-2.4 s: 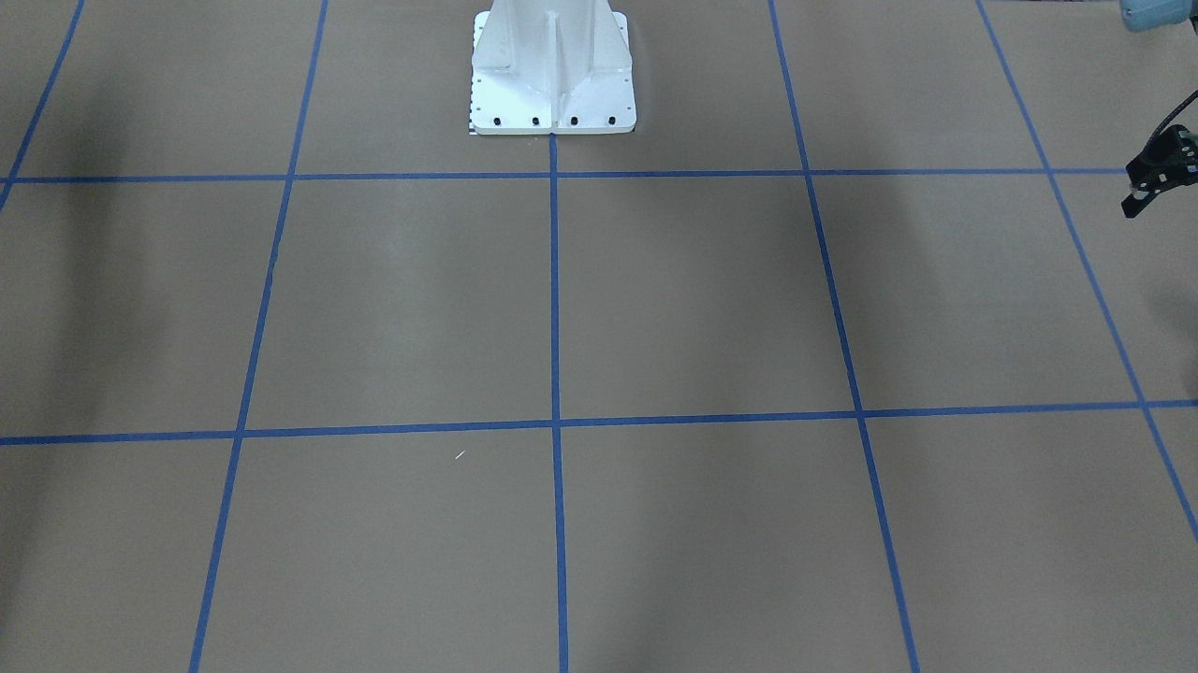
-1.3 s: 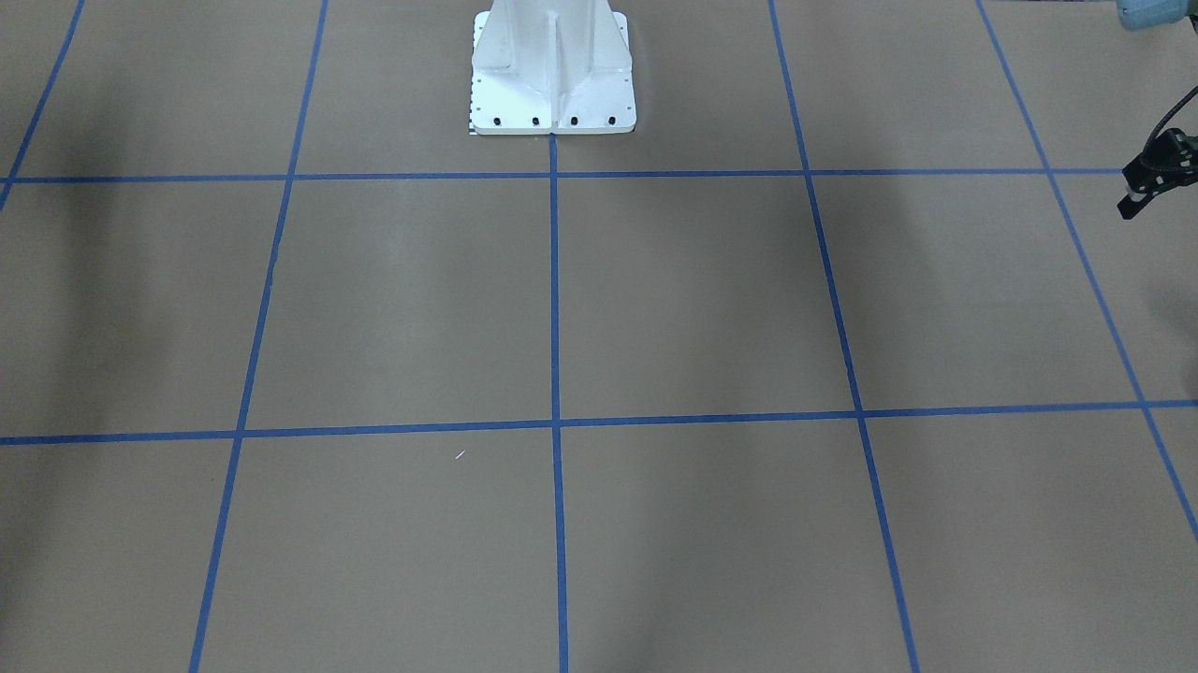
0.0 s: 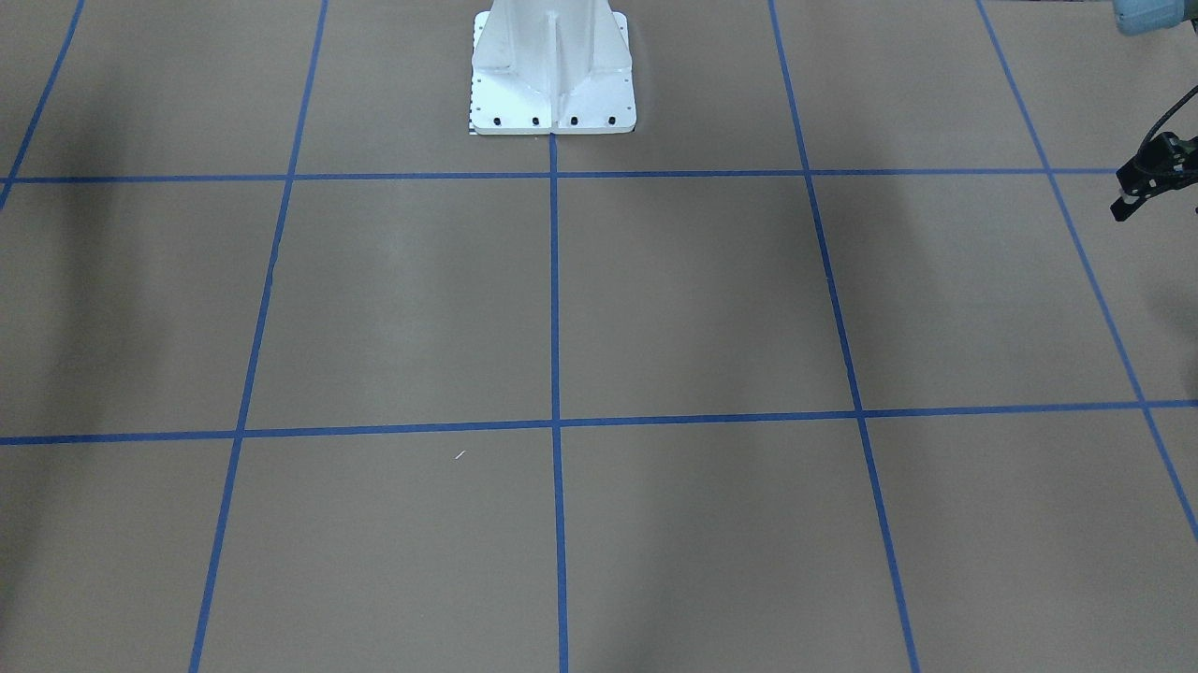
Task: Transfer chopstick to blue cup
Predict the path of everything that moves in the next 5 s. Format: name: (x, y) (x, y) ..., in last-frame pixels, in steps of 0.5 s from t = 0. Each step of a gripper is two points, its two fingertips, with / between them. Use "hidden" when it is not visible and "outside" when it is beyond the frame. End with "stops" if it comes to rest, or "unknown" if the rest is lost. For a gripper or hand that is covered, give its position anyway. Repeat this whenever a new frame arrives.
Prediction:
robot's left gripper: (1196, 220)/(1118, 217) outside/(1135, 235) outside outside outside outside outside outside outside outside outside

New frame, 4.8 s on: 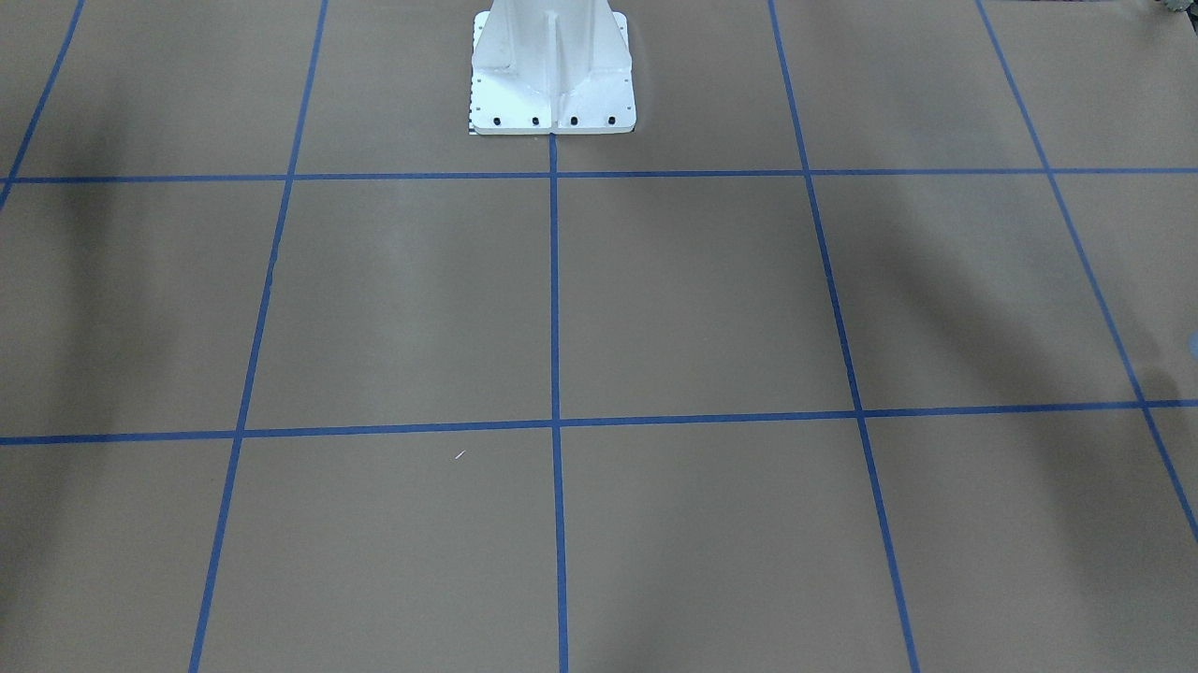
blue cup: hidden (1127, 325) (868, 319) (609, 319) (530, 357) (538, 364) (546, 371) (554, 377) stops
robot's left gripper: outside outside (873, 293)/(870, 294) (630, 305)/(627, 306) (566, 340)/(563, 341) (582, 360)/(578, 361) (602, 359)/(560, 367) (676, 337)/(603, 348) (694, 336)/(620, 347) stops

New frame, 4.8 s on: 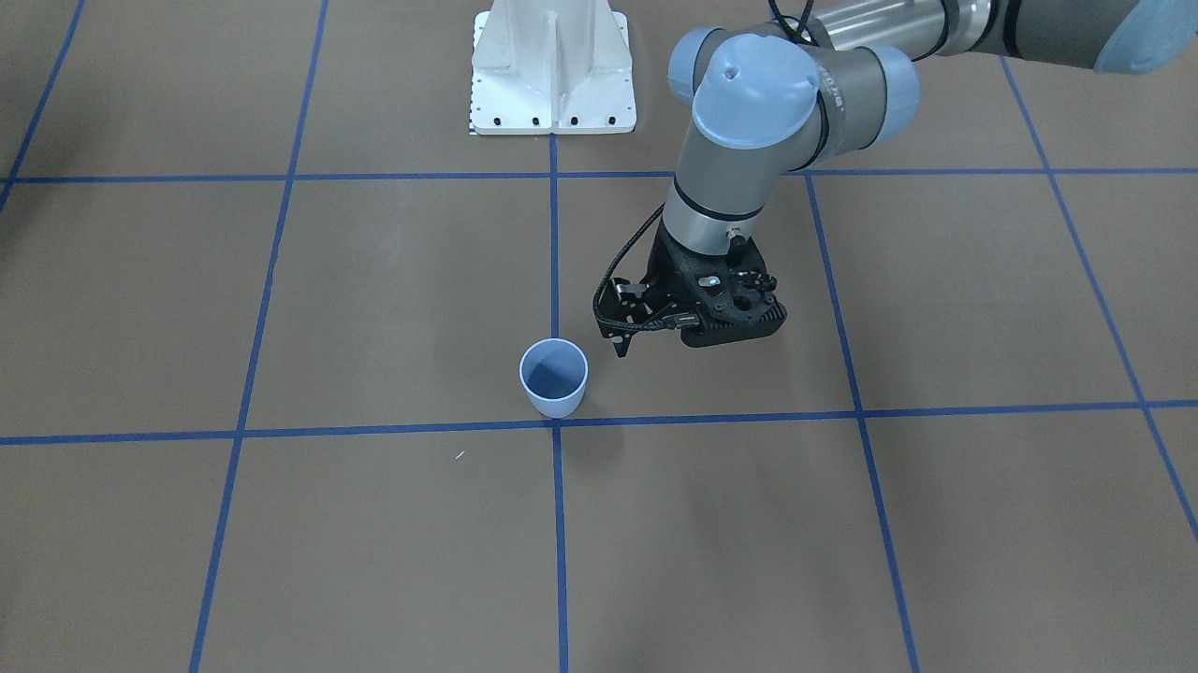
pink chopstick: hidden hidden hidden hidden hidden hidden hidden hidden (441, 291) (474, 304) (507, 316)
robot's left gripper: (696, 337)/(623, 348) (697, 337)/(623, 348) (696, 337)/(623, 348) (696, 336)/(622, 347) (696, 337)/(623, 348) (700, 337)/(627, 349) (786, 328)/(711, 330) (903, 322)/(825, 315) (957, 324)/(877, 314) stops
robot's right gripper: outside outside outside outside outside outside outside (85, 248)/(79, 248) (412, 218)/(405, 216) (496, 226)/(489, 225) (514, 255)/(507, 253)

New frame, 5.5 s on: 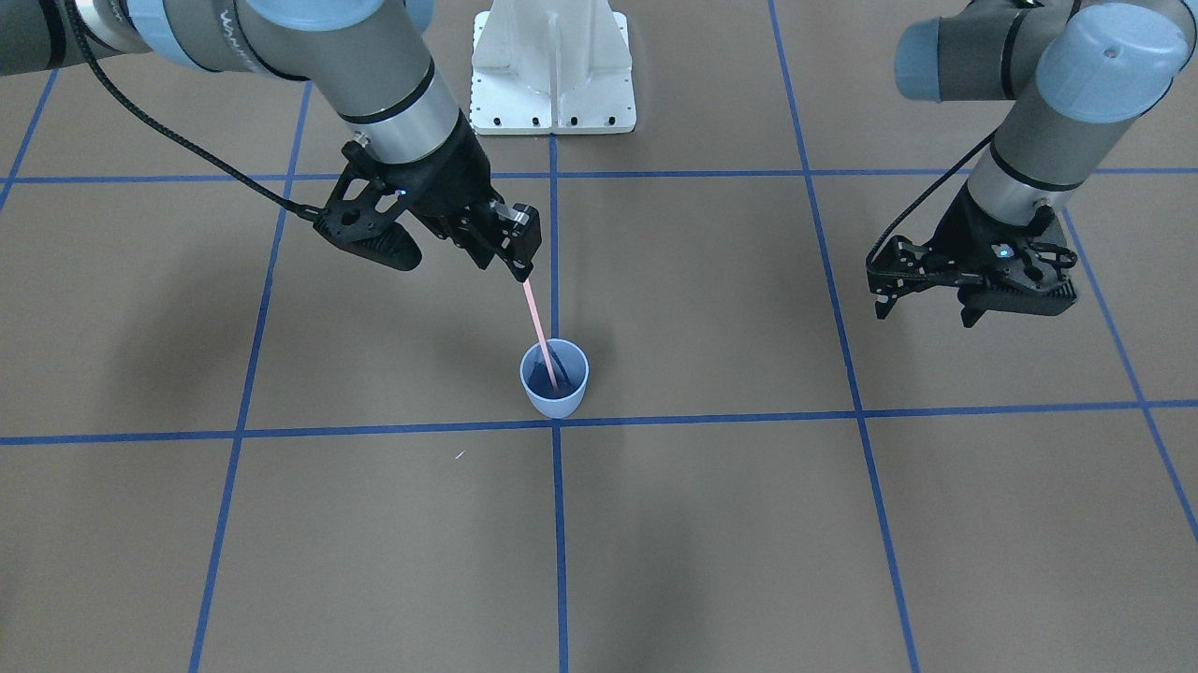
robot's left gripper: (960, 322)/(881, 313) (972, 315)/(893, 307) (1037, 297)/(957, 287) (1160, 288)/(1077, 273) outside/(1142, 265) outside/(1167, 255) outside/(1162, 255) outside/(1155, 260) stops
robot's right gripper: (522, 271)/(496, 262) (394, 264)/(332, 241) (174, 257)/(105, 245) (10, 247)/outside outside outside outside outside outside outside outside

